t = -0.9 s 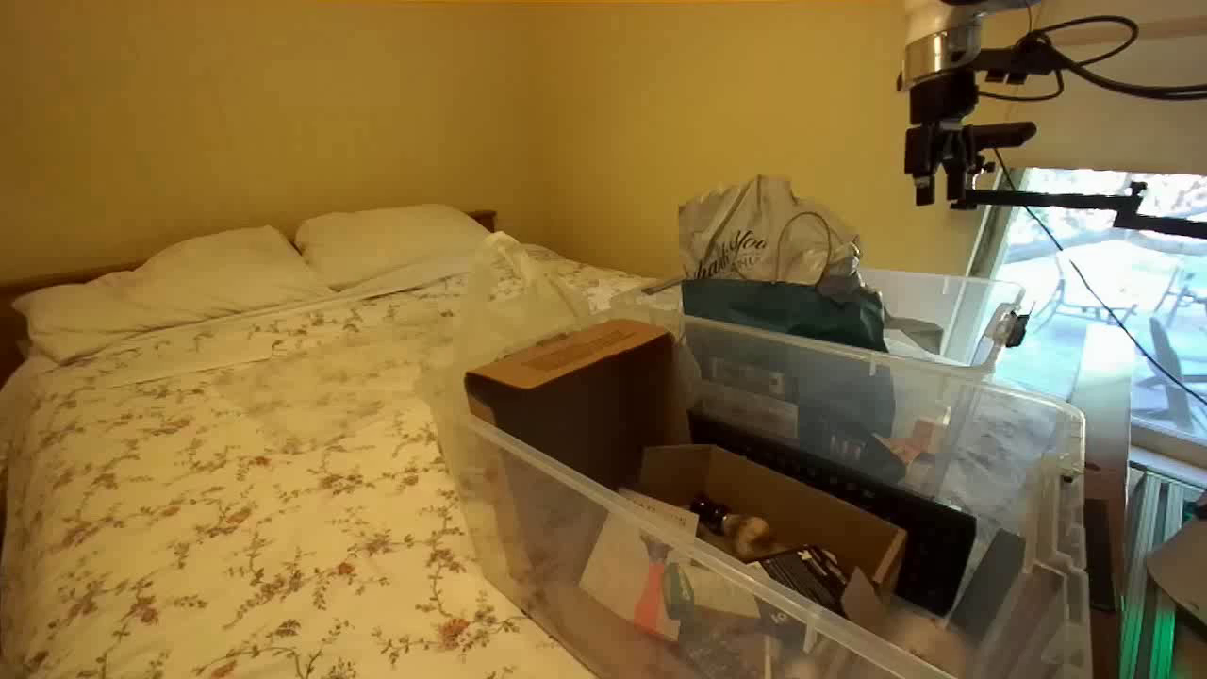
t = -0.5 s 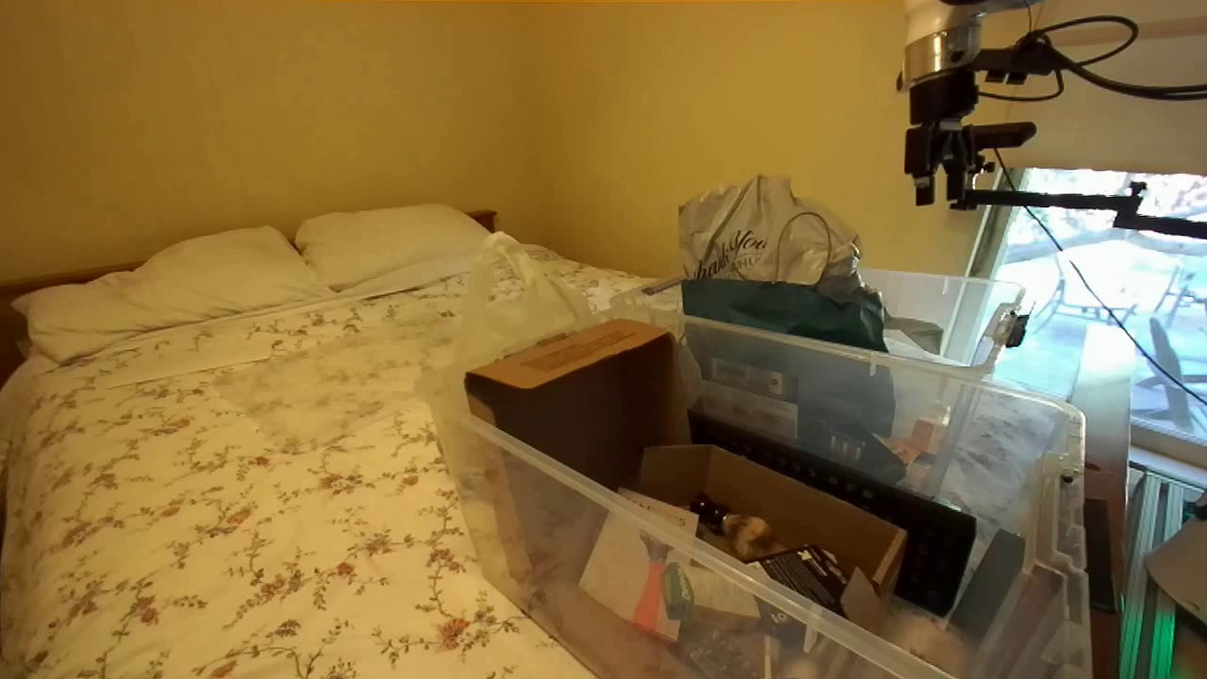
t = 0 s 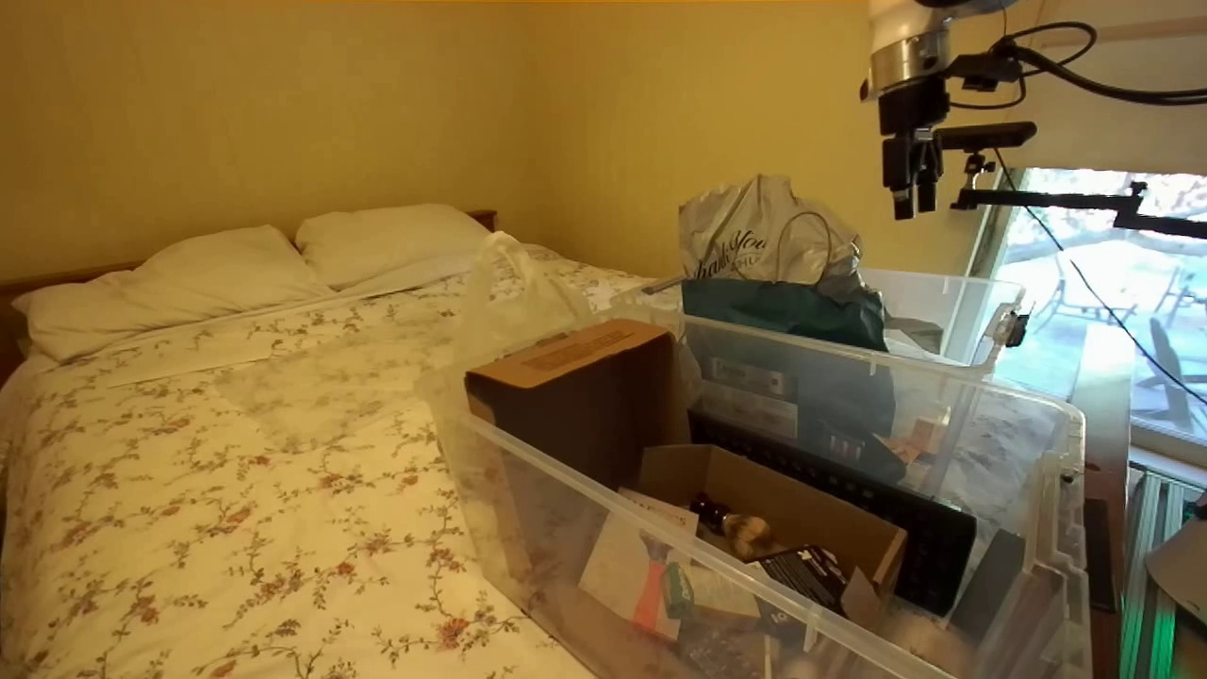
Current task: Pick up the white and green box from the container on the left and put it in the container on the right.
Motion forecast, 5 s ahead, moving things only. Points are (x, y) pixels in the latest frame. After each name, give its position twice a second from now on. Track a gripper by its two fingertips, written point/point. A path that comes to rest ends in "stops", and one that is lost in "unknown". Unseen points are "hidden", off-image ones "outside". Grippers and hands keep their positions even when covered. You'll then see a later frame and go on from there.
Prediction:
gripper: (927, 211)/(905, 219) (877, 202)/(872, 212) (856, 201)/(859, 209) (803, 254)/(841, 272) (773, 293)/(830, 316) (758, 372)/(813, 395) (757, 502)/(810, 537) (733, 504)/(783, 546) (704, 548)/(742, 606) (704, 583)/(733, 638) (699, 583)/(714, 617)

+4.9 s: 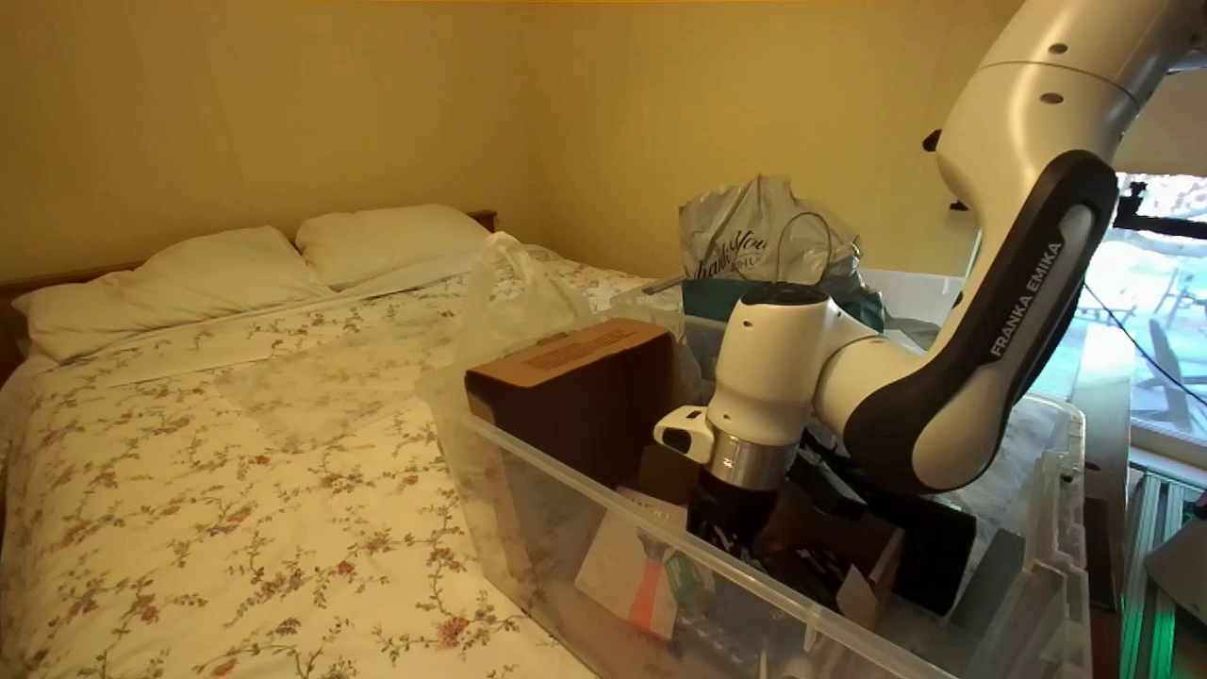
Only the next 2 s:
white and green box: (713, 602) (718, 547) (702, 479) (712, 283) (762, 228)
gripper: (698, 586)/(714, 621) (699, 514)/(712, 546) (687, 474)/(697, 504) (705, 281)/(704, 304) (758, 227)/(755, 253)

